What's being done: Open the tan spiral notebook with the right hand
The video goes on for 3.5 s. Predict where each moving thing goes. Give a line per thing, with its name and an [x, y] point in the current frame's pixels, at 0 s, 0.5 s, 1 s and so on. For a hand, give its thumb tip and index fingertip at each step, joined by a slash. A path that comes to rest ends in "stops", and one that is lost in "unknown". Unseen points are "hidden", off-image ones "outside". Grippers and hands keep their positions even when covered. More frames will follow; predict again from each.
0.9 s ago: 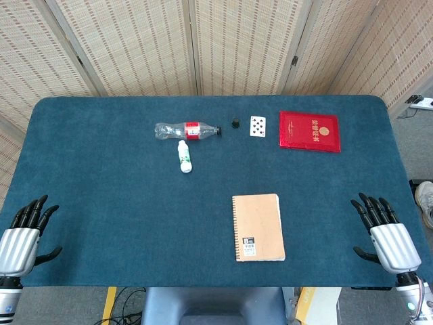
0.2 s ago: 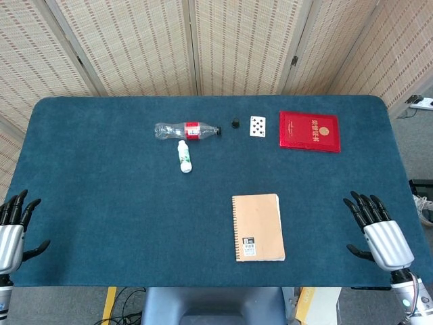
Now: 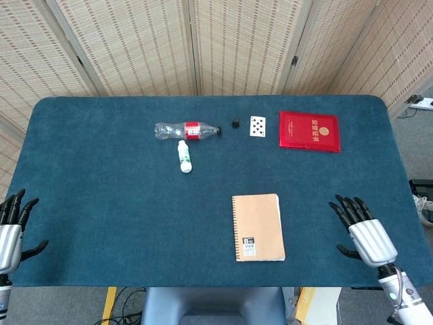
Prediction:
tan spiral notebook: [258, 227] [258, 227] [258, 227] [258, 227] [257, 227] [252, 225] [239, 221] [219, 219]
left robot hand: [48, 240]/[39, 199] [45, 240]/[34, 198] [43, 239]/[31, 198] [41, 239]/[29, 198] [41, 240]/[27, 198] [40, 240]/[26, 199] [23, 239]/[8, 199] outside
right robot hand: [337, 246]/[329, 202] [306, 244]/[293, 207] [292, 240]/[279, 206] [286, 237]/[273, 205] [281, 235]/[269, 204] [277, 234]/[266, 202] [254, 225]/[238, 190] [213, 219]/[195, 186]

